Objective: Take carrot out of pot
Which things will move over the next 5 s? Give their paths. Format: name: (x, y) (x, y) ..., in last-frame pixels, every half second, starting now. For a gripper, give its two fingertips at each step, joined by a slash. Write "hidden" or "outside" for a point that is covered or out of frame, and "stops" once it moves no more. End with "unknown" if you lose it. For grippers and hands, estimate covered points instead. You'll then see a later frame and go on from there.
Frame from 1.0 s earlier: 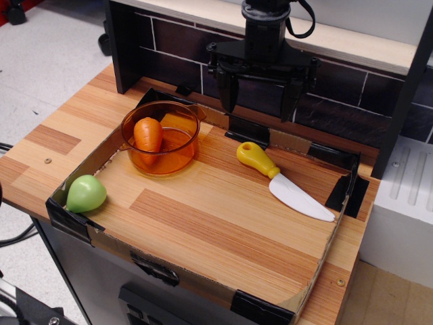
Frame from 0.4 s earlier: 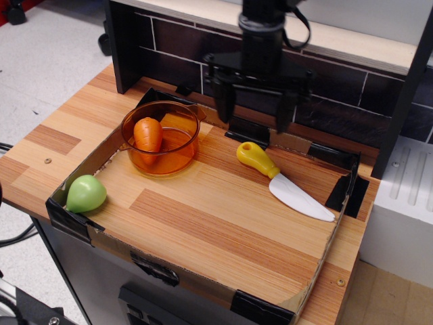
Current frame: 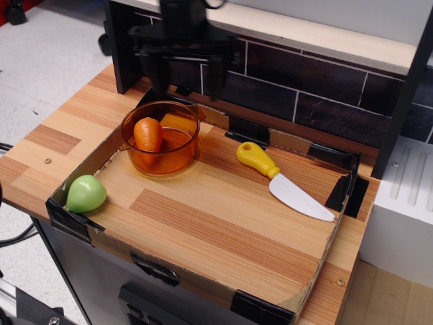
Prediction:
orange toy carrot: (148, 139) (148, 139) (148, 139) (150, 139) (152, 139) (155, 138) (158, 115) (185, 126) (229, 179) (253, 216) (266, 232)
black robot gripper: (161, 95)/(214, 100) (128, 113)/(178, 119) (135, 129)/(184, 136) (132, 133)/(181, 139) (133, 142)/(181, 148) (137, 146)/(176, 148) (142, 127)/(176, 129) (166, 139)/(204, 145) (207, 193)/(246, 205) (220, 207)/(264, 221) (216, 189)/(268, 201)

